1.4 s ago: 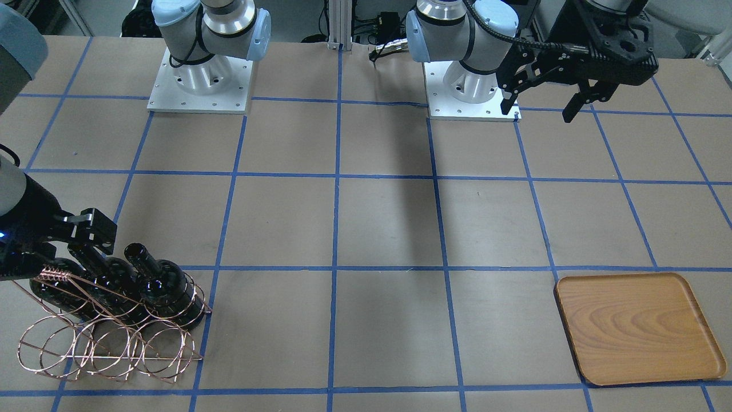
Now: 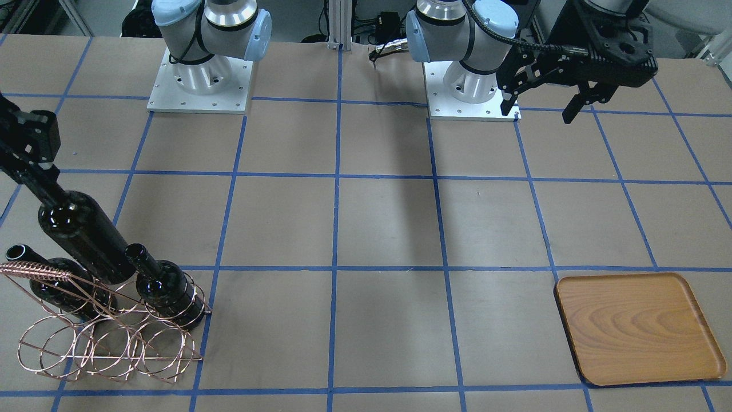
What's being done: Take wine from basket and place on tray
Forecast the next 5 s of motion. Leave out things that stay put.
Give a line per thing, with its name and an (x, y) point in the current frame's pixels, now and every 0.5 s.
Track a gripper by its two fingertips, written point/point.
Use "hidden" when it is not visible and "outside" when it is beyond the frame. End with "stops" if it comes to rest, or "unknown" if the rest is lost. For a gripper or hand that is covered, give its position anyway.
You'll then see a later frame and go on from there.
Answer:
dark wine bottle: (80, 230) (189, 216) (296, 202) (360, 199) (401, 198) (405, 201) stops
robot's left gripper: (562, 120)/(505, 113) (562, 120)/(505, 113) (562, 120)/(505, 112) (562, 119)/(506, 112) (564, 119)/(507, 112) (564, 118)/(507, 111) (558, 121)/(502, 114) (509, 128)/(457, 121) (474, 149)/(424, 140) (457, 159)/(410, 149) (449, 164)/(402, 156)
robot's right gripper: (52, 186)/(26, 187) (145, 145)/(122, 144) (291, 158)/(271, 156) (392, 154)/(375, 153) (423, 158)/(406, 158) (430, 159)/(390, 159) (360, 180)/(304, 178) (241, 187)/(180, 182) (188, 180)/(122, 173) (193, 164)/(125, 160) (193, 147)/(125, 143)

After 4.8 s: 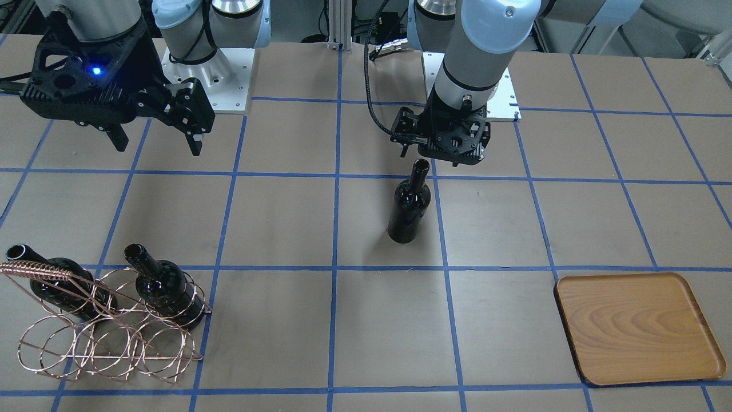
dark wine bottle: (408, 205) (408, 205) (408, 205) (407, 205) (405, 205) (408, 206) (444, 215) (530, 239) (571, 257) (594, 273) (617, 289)
robot's left gripper: (451, 162)/(404, 154) (447, 168)/(401, 162) (447, 172)/(401, 168) (436, 182)/(398, 181) (420, 182)/(403, 181) (420, 178)/(403, 177) (444, 178)/(427, 176) (555, 214)/(537, 213) (639, 248)/(622, 247) (662, 274)/(645, 274) (657, 277)/(641, 276)

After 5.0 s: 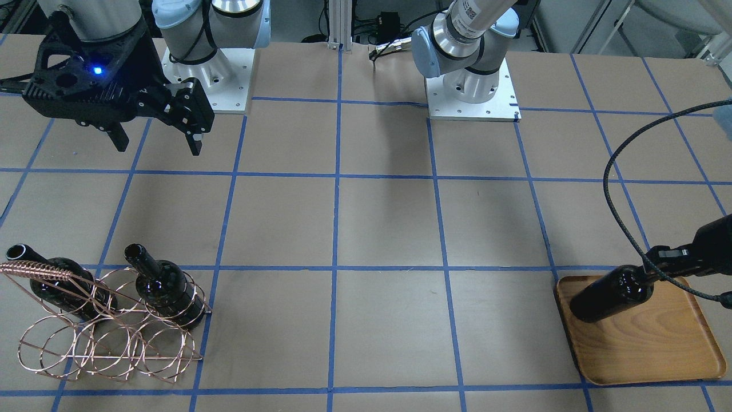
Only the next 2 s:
robot's left gripper: (657, 276)/(640, 275) (685, 260)/(639, 258) (651, 219)/(595, 212) (529, 181)/(473, 173) (513, 161)/(455, 152)

